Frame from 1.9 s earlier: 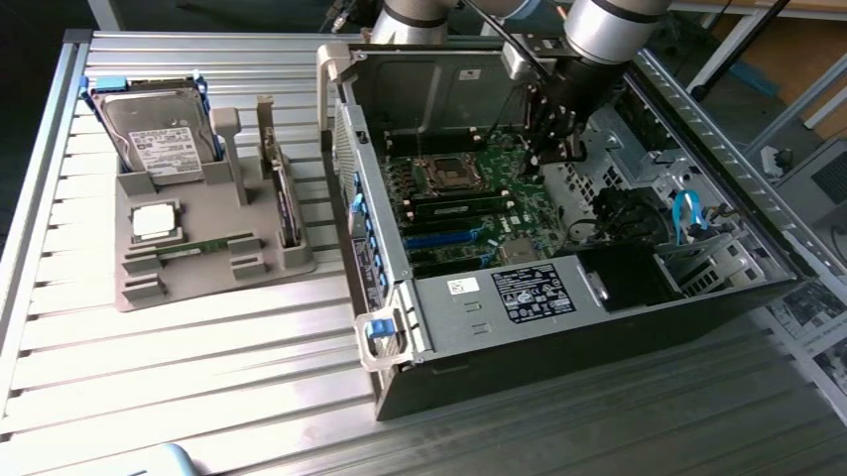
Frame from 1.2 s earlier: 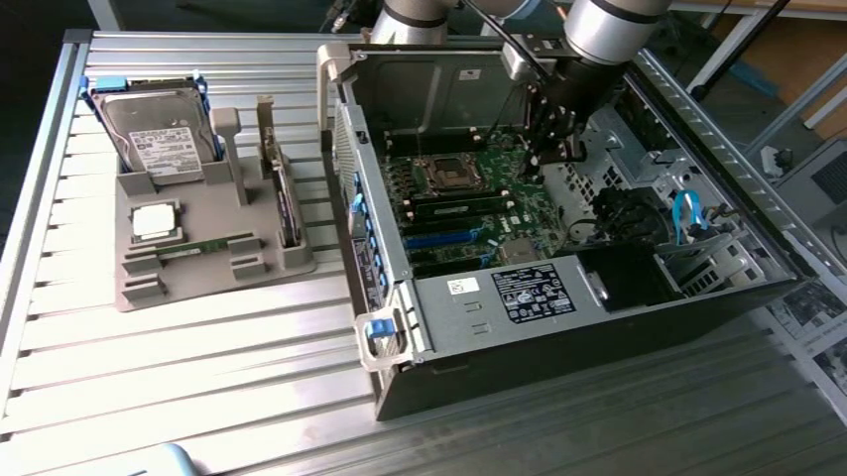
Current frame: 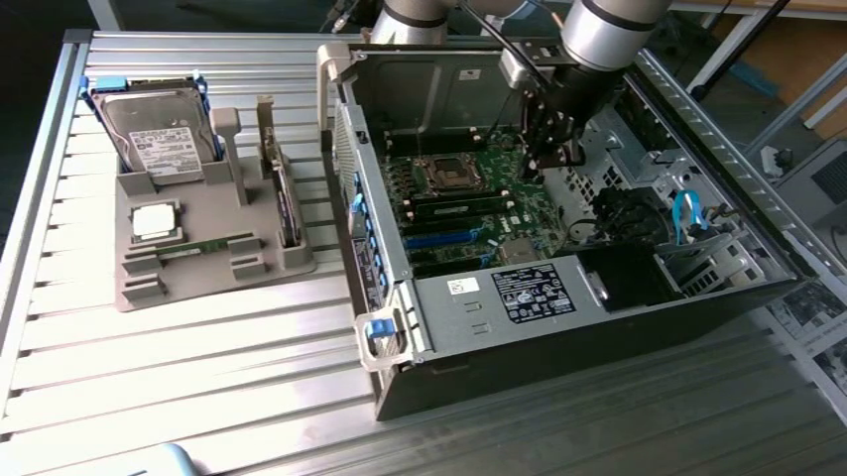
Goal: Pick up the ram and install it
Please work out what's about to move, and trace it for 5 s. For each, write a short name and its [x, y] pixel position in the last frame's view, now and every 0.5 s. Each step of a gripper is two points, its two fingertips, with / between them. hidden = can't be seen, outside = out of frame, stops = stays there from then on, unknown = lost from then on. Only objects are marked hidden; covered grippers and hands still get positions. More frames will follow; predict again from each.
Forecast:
gripper: [526, 173]/[526, 173] [525, 175]/[525, 175] [524, 178]/[524, 178] [521, 182]/[521, 182] [519, 185]/[519, 185] [517, 187]/[517, 188] [512, 190]/[513, 190] [509, 193]/[509, 193] [506, 194]/[506, 194] stops

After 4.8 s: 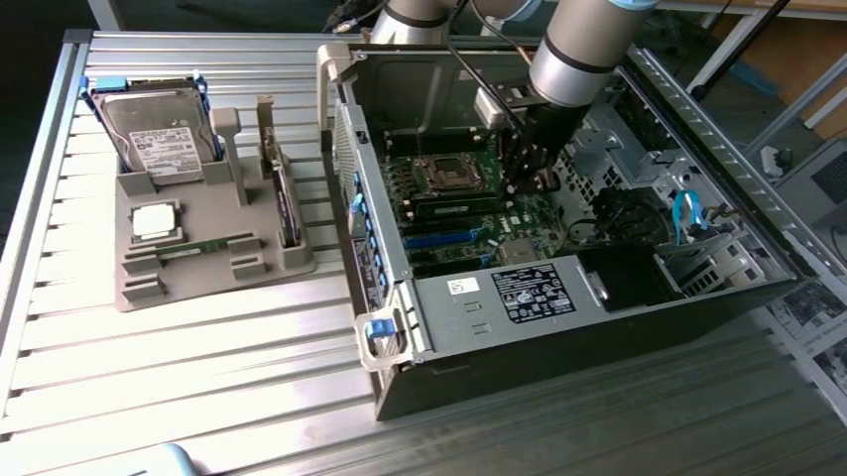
gripper: [504, 196]/[504, 196] [503, 197]/[503, 197] [505, 194]/[505, 194] [507, 189]/[507, 189] [505, 188]/[505, 188] [495, 188]/[495, 188] [481, 189]/[482, 189] [468, 189]/[468, 190] [457, 190]/[457, 191] [444, 192]/[445, 192] [432, 193]/[432, 193]

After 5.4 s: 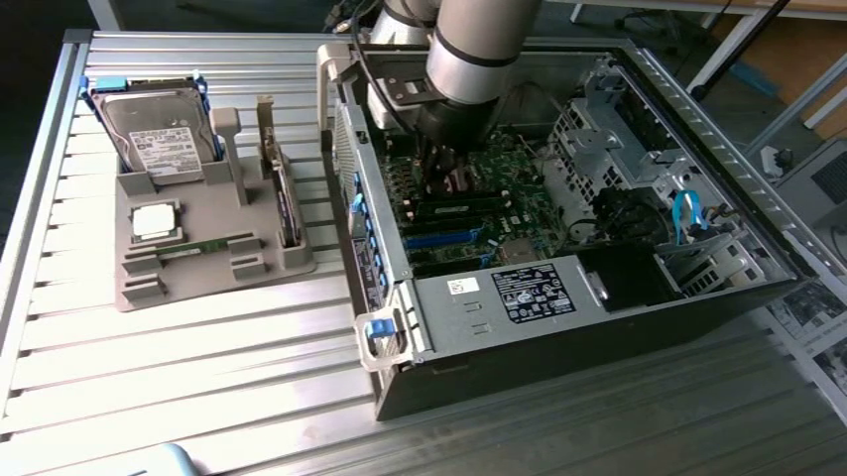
gripper: [425, 195]/[425, 195] [423, 198]/[424, 198] [422, 200]/[422, 200] [419, 203]/[420, 203] [418, 204]/[418, 205] [418, 202]/[418, 203] [420, 193]/[420, 194] [423, 183]/[423, 183] [426, 173]/[426, 173] [431, 170]/[431, 170] [442, 169]/[442, 169]

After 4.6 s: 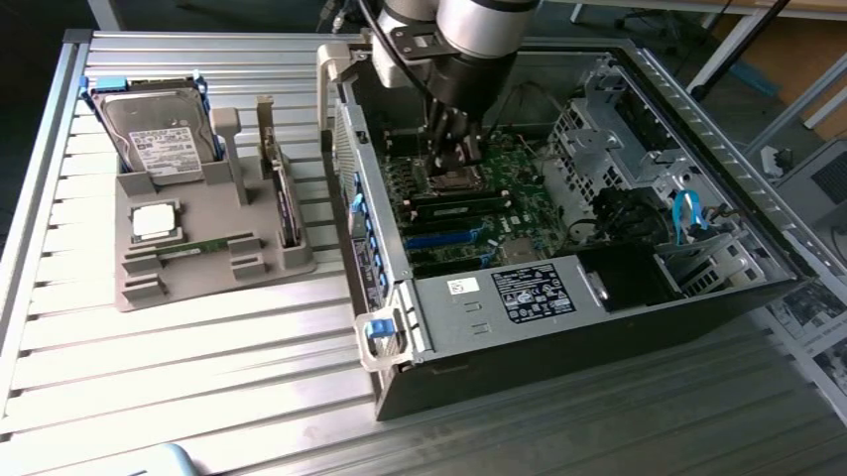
gripper: [432, 170]/[433, 170] [444, 169]/[445, 169] [457, 168]/[458, 168] [468, 166]/[469, 167] [478, 165]/[478, 166] [487, 164]/[487, 164] [492, 163]/[492, 163] [496, 162]/[496, 162] [499, 161]/[499, 162] [505, 161]/[505, 161] [512, 160]/[512, 160]

